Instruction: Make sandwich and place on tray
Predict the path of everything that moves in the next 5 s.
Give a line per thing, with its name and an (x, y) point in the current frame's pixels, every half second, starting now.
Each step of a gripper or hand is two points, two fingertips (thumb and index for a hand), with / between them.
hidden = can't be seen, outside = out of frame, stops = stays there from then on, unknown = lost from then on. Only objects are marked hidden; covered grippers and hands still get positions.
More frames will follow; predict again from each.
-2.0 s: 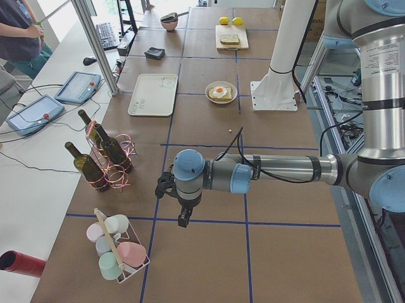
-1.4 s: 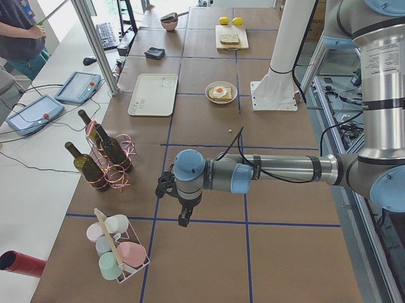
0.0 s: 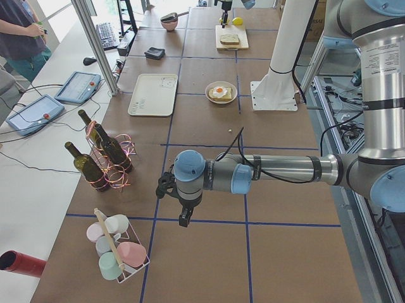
top bread slice: (230, 39) (230, 39) (230, 39) (230, 39) (231, 40) (231, 40) (232, 40) (227, 46) (223, 55) (222, 68) (221, 82)
hand on the left: (42, 27)/(44, 32) (43, 26)/(46, 32) (44, 26)/(47, 31) (39, 23)/(43, 28) (45, 21)/(48, 26) (50, 20)/(54, 24) (56, 19)/(59, 22) outside outside outside outside
hand on the right: (44, 35)/(46, 42) (48, 32)/(50, 39) (51, 29)/(54, 36) (46, 17)/(51, 20) outside outside outside outside outside outside outside
robot's right gripper: (224, 30)/(223, 28) (225, 38)/(224, 35) (225, 39)/(225, 37) (226, 40)/(225, 38) (226, 40)/(225, 39) (226, 40)/(226, 39) (228, 39)/(228, 39) (223, 41)/(223, 41) (215, 51)/(215, 51) (214, 67)/(213, 67) (217, 80)/(217, 80)

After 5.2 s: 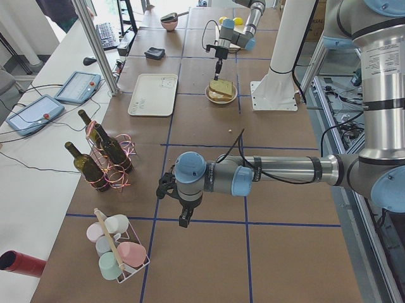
hand on the left: outside outside outside (40, 27)/(38, 32) (42, 25)/(40, 30) (44, 23)/(43, 27) (37, 22)/(36, 27) (28, 23)/(28, 27) outside outside outside
hand on the right: outside outside outside outside outside outside outside outside outside (36, 18)/(41, 20) (25, 24)/(29, 26)
robot's left gripper: (186, 222)/(195, 201) (186, 222)/(194, 200) (186, 221)/(194, 199) (185, 218)/(194, 197) (171, 201)/(185, 183) (154, 173)/(172, 160) (171, 138)/(187, 126) (191, 124)/(201, 110) (203, 111)/(207, 98) (217, 106)/(217, 99) (220, 106)/(220, 101)
robot's right gripper: (216, 82)/(216, 82) (216, 84)/(216, 84) (213, 84)/(213, 83) (204, 72)/(205, 70) (195, 55)/(195, 51) (200, 30)/(197, 25) (214, 12)/(212, 7) (220, 10)/(218, 5) stops

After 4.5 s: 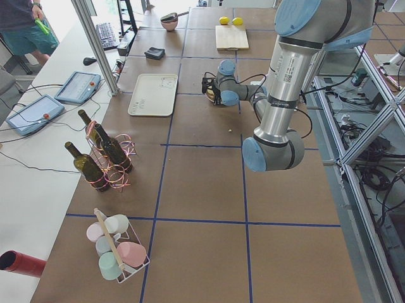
top bread slice: (220, 89) (220, 89) (219, 89) (213, 88) (192, 84) (172, 81) (159, 83) (149, 84) stops
plate with egg toast: (221, 93) (221, 93) (220, 93) (214, 92) (194, 88) (174, 84) (162, 85) (151, 87) stops
hand on the left: outside outside outside outside outside (8, 44)/(8, 48) (10, 44)/(10, 48) (11, 44)/(11, 48) outside (5, 45)/(5, 49) (14, 59)/(16, 63)
hand on the right: (36, 18)/(41, 20) (25, 24)/(29, 26) (37, 26)/(41, 28) (56, 27)/(60, 29) (58, 31)/(61, 33) (59, 34)/(63, 37) (59, 34)/(63, 36) (59, 34)/(63, 36) (58, 34)/(62, 37) (59, 34)/(63, 37) (58, 29)/(62, 32)
robot's left gripper: (217, 106)/(217, 99) (220, 106)/(220, 101) (220, 105)/(220, 104) (220, 101)/(220, 101) (206, 96)/(206, 95) (176, 95)/(176, 94) (155, 93)/(155, 92) (151, 97)/(151, 97) (149, 102)/(151, 93) (154, 104)/(160, 92) (153, 115)/(164, 105)

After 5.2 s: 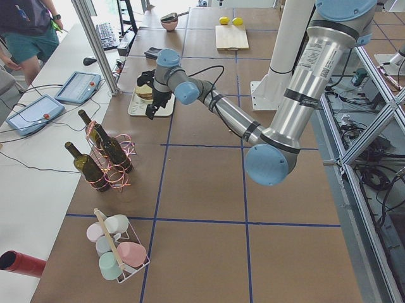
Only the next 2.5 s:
hand on the left: (18, 65)/(20, 69) outside outside outside (19, 59)/(18, 64) (21, 57)/(20, 62)
hand on the right: (58, 27)/(61, 30) (44, 35)/(49, 38) outside outside outside outside
robot's left gripper: (147, 127)/(160, 116) (155, 178)/(167, 161) (184, 215)/(192, 194) (198, 226)/(206, 204) stops

